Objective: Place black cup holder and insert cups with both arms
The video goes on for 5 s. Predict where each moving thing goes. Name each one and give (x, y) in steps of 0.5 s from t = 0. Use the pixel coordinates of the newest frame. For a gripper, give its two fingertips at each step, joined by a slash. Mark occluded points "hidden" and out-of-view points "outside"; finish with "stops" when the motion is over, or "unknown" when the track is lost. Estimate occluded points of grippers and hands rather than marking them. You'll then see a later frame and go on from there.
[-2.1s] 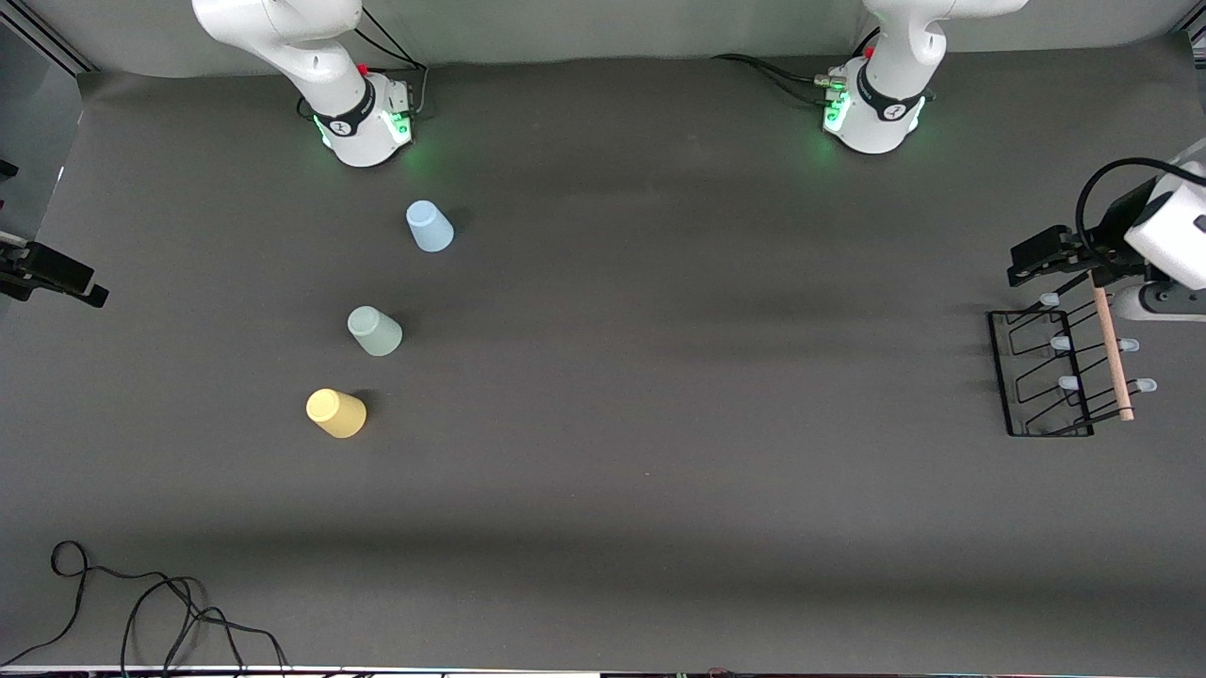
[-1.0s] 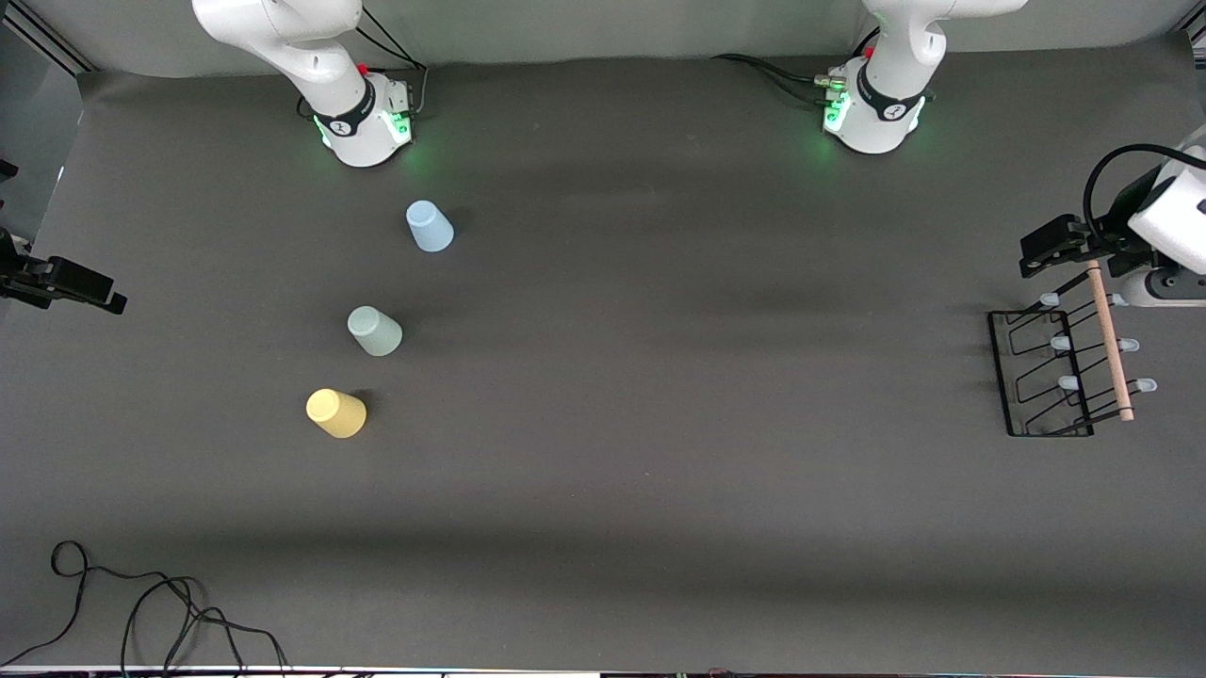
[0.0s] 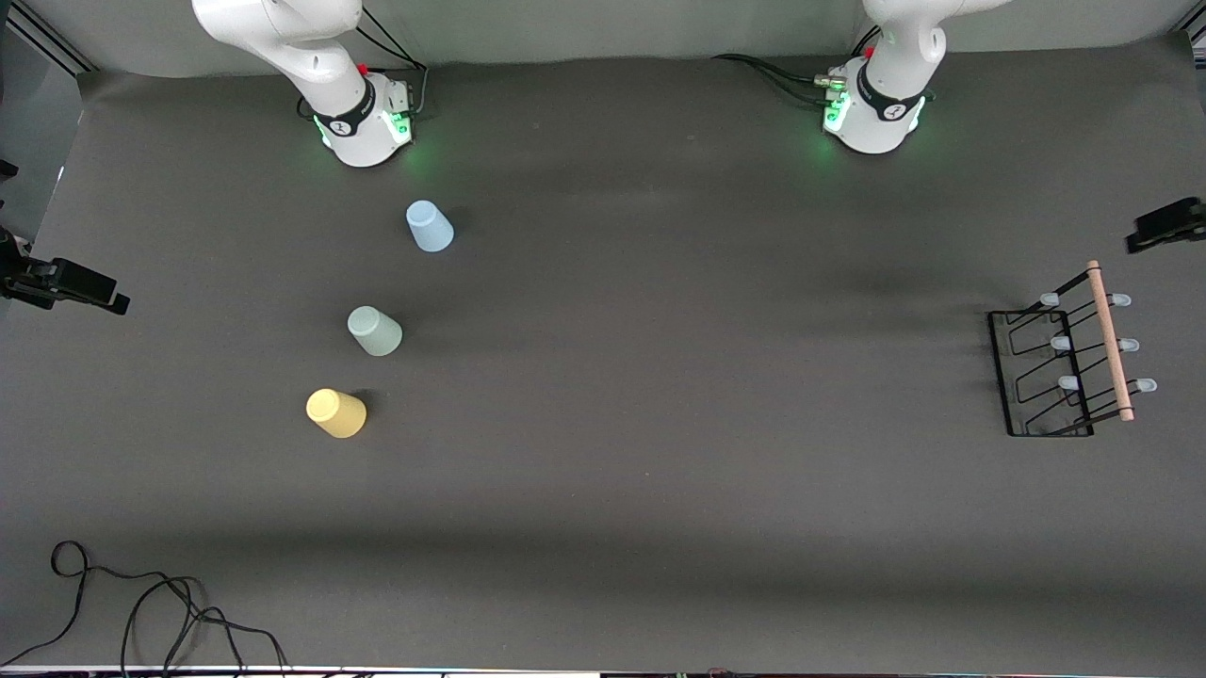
black wire cup holder with wooden handle: (1068, 358) (1068, 358) (1068, 358) (1068, 358) (1068, 358) (1072, 360) (1131, 338) (1005, 349) (749, 334) (602, 306) (565, 316)
robot's left gripper: (1133, 245)/outside (1171, 239)/outside (1113, 285)/(1183, 291) (1089, 315)/(1152, 321) (1079, 330)/(1126, 335) (1099, 335)/(1110, 335) (1185, 303)/(1198, 303) (1066, 323)/(1079, 324) (738, 302)/(750, 302) (554, 241)/(564, 240) (550, 275)/(560, 275)

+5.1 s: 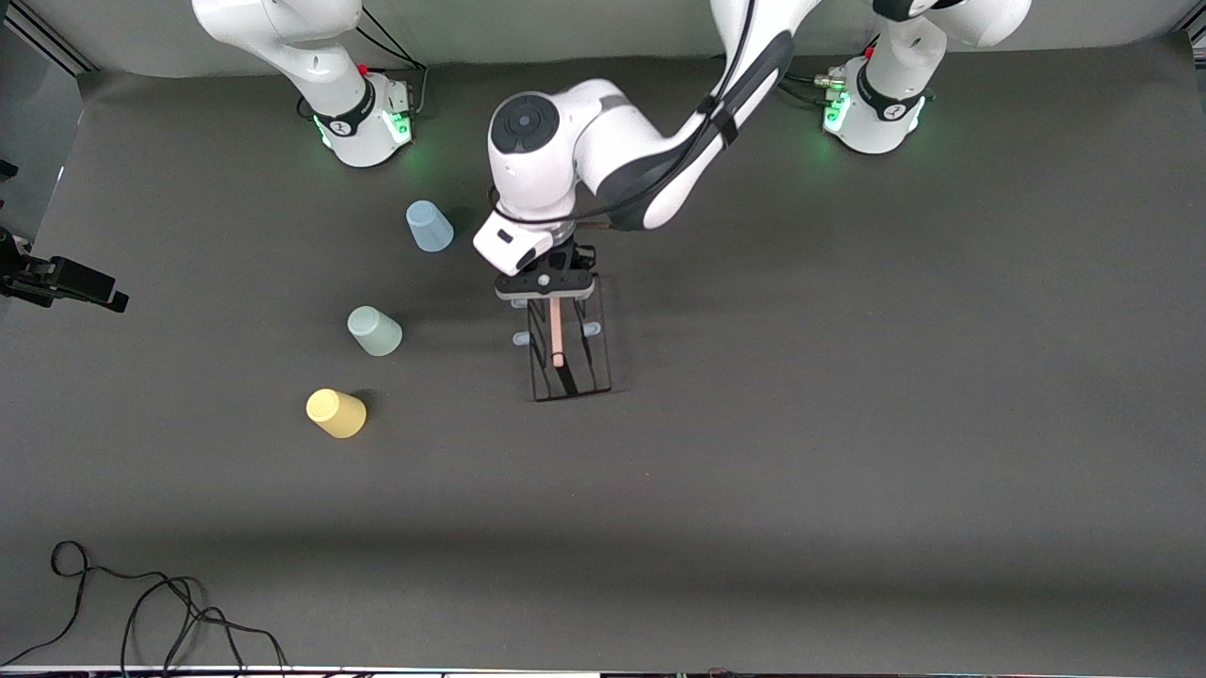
pale green cup: (375, 331) (375, 331) (375, 331) (375, 331) (375, 331) (375, 331) (374, 331) (373, 330) (372, 330) (362, 319) (410, 297)
robot's left gripper: (546, 286)/(556, 286) (537, 298)/(547, 298) (515, 302)/(560, 302) (632, 298)/(703, 298) (876, 289)/(957, 296) (984, 277)/(1063, 280) (1012, 257)/(1093, 256) (1019, 254)/(1101, 253) (1021, 256)/(1102, 254) (1016, 260)/(1096, 258) (1012, 264)/(1092, 263)
robot's right gripper: (55, 300)/(122, 305) (55, 300)/(122, 305) (55, 300)/(122, 305) (63, 299)/(128, 304) (197, 302)/(254, 316) (263, 310)/(310, 323) (298, 322)/(339, 334) (340, 331)/(379, 346) (344, 323)/(380, 338) (343, 319)/(370, 331) (381, 291)/(408, 305)

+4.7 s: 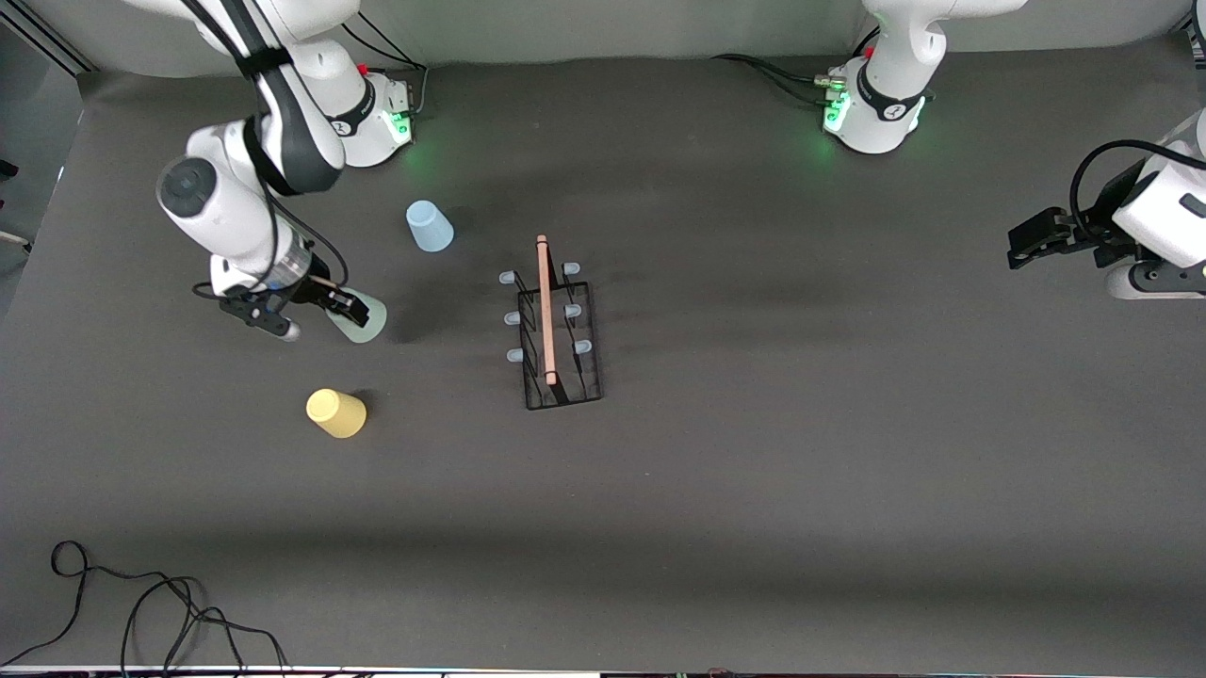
pale green cup: (358, 315) (435, 289) (481, 275) (492, 282) (511, 288) stops
yellow cup: (337, 412) (337, 412) (337, 412) (337, 412) (337, 412) (337, 412) (337, 412) (337, 412) (335, 412) (336, 409) (365, 393)
robot's right gripper: (334, 310)/(362, 323) (421, 279)/(448, 294) (457, 266)/(484, 282) (472, 274)/(499, 290) (472, 278)/(510, 302) (405, 304)/(452, 325) (323, 367)/(371, 383) (283, 393)/(331, 404) (294, 401)/(341, 411) (305, 409)/(337, 415) (325, 381)/(357, 388)

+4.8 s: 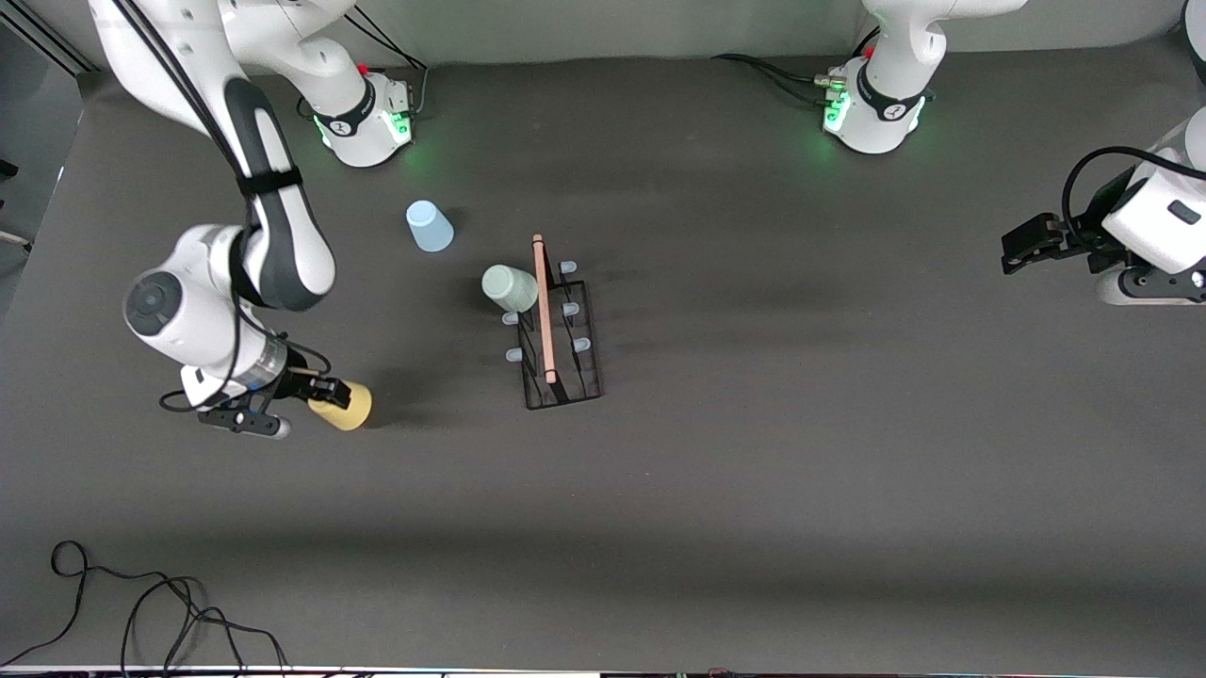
yellow cup: (339, 403) (413, 373) (486, 343) (512, 356) (522, 358) stops
robot's right gripper: (312, 397)/(344, 403) (396, 348)/(427, 360) (458, 331)/(488, 347) (486, 344)/(515, 362) (481, 343)/(523, 369) (383, 333)/(438, 360) (191, 302)/(256, 316) (149, 297)/(218, 306) (147, 309)/(218, 315) (114, 295)/(183, 300) (117, 295)/(187, 298)

